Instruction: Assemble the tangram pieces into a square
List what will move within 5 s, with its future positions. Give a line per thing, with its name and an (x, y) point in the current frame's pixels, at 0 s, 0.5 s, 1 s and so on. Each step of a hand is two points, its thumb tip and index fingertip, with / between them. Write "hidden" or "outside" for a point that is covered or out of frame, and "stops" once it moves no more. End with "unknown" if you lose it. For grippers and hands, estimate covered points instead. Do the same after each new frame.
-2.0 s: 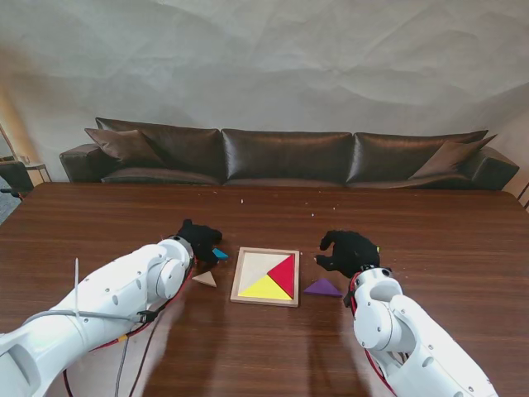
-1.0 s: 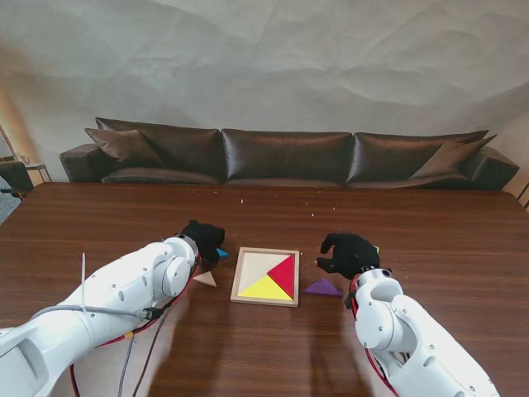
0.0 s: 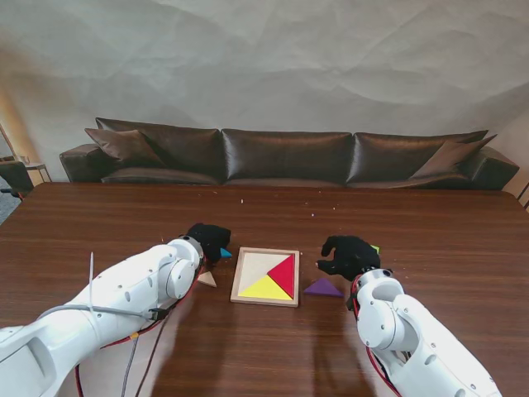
small blue triangle piece: (222, 254) (222, 254) (221, 254) (219, 253) (218, 251) (219, 250) (220, 249) (218, 249) (215, 251) (212, 251) (209, 251)

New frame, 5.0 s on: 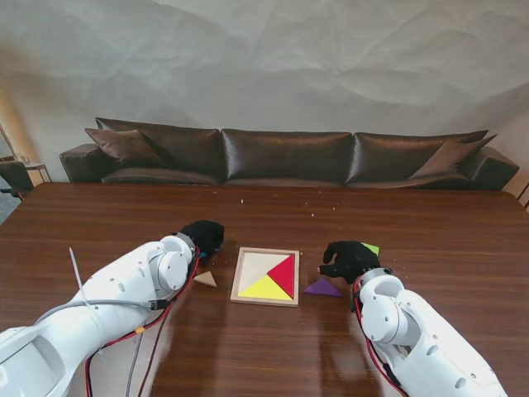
small blue triangle piece: (209, 251) (207, 253) (205, 253) (217, 252) (231, 251) hidden hidden hidden (263, 270) stops
left robot hand: (209, 256)/(219, 246) (208, 256)/(218, 247) (207, 255)/(217, 246) (221, 256)/(233, 247) (244, 259)/(257, 249) (259, 265)/(272, 255) (263, 270)/(276, 260) (266, 272)/(276, 261) (269, 268)/(272, 258) (264, 269)/(261, 261) (260, 274)/(258, 265)

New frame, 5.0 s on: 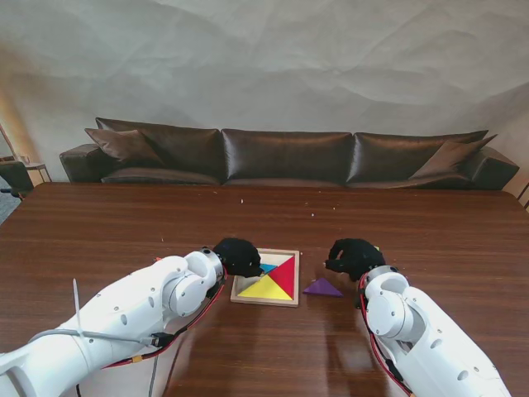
small blue triangle piece: (266, 268) (270, 265) (276, 259) (279, 258) stops
left robot hand: (260, 274)/(258, 265) (262, 275)/(263, 267) (264, 276)/(272, 265) (266, 277)/(276, 263) (267, 276)/(276, 260) (268, 275)/(276, 259) (269, 274)/(275, 260) (265, 272)/(269, 263) (267, 276)/(276, 263) (267, 272)/(275, 258) (221, 254)/(223, 242)

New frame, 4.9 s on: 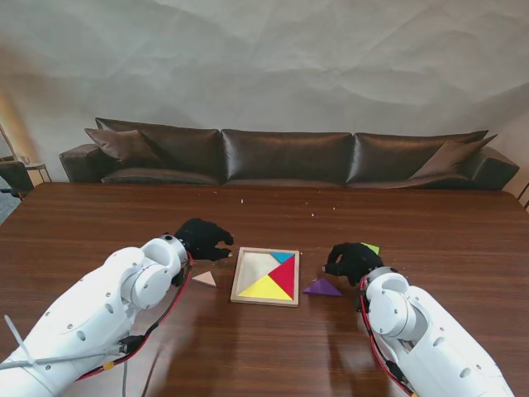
orange parallelogram piece: hidden (170, 267) (170, 267) (171, 267) (174, 265) (174, 265) (176, 263) (177, 262) (178, 262) (189, 256) (217, 256)
left robot hand: (230, 254)/(232, 243) (179, 256)/(182, 238) (168, 268)/(177, 245) (168, 275)/(177, 252) (169, 274)/(175, 254) (169, 273)/(175, 253) (170, 271)/(176, 253) (171, 270)/(178, 254) (172, 270)/(179, 255) (184, 264)/(189, 248) (213, 265)/(216, 249)

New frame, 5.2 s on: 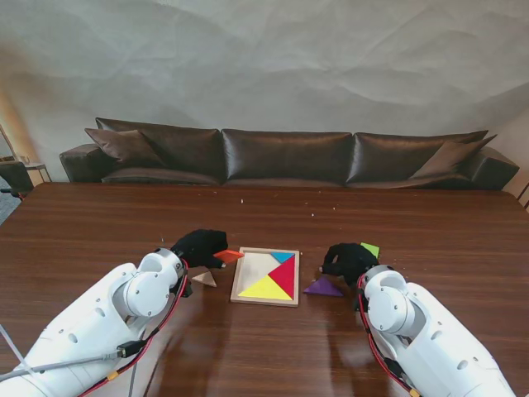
orange parallelogram piece: (226, 256) (249, 261) (255, 265) (257, 263) (257, 261) (255, 261) (256, 261) (257, 262) (255, 260) stops
left robot hand: (223, 265)/(226, 249) (246, 270)/(246, 254) (253, 271)/(252, 257) (256, 269)/(253, 255) (258, 267)/(254, 254) (256, 267)/(252, 254) (257, 267)/(252, 254) (258, 264)/(252, 254) (254, 261)/(249, 252) stops

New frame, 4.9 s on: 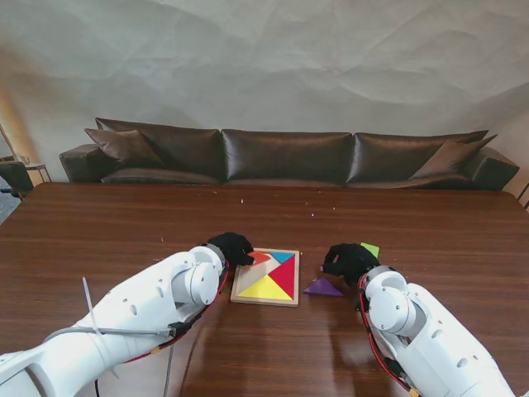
orange parallelogram piece: (254, 259) (255, 258) (254, 259) (250, 260) (252, 264) (252, 265) (252, 265) (252, 266) (250, 269) stops
left robot hand: (253, 261)/(252, 250) (253, 262)/(251, 250) (251, 264)/(246, 251) (249, 260)/(246, 251) (247, 262)/(242, 253) (248, 264)/(245, 254) (254, 264)/(255, 251) (256, 264)/(256, 252) (255, 265)/(253, 255) (254, 266)/(250, 258) (251, 267)/(250, 261)

